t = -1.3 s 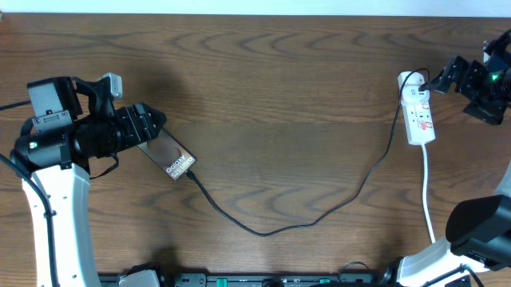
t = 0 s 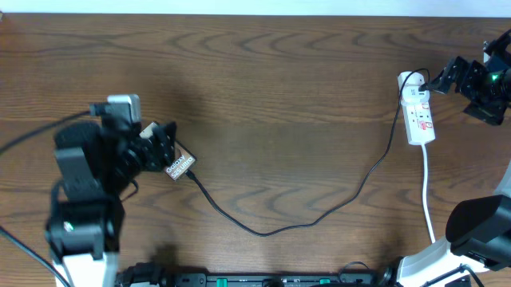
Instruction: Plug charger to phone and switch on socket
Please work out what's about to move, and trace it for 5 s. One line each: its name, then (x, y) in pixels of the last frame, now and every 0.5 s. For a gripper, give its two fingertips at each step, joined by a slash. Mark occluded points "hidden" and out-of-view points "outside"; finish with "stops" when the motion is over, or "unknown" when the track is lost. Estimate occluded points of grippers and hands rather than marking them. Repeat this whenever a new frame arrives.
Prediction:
robot's left gripper: (144, 124)/(175, 125) (154, 142)/(185, 149) (159, 161)/(189, 168) stops
robot's right gripper: (430, 85)/(465, 109) (430, 86)/(465, 109) (430, 86)/(465, 109) (430, 86)/(465, 110) (430, 86)/(465, 110) (430, 86)/(465, 110) (422, 66)/(462, 80) (373, 128)/(413, 128) (358, 170)/(396, 168) (360, 168)/(400, 165) (364, 165)/(406, 160)

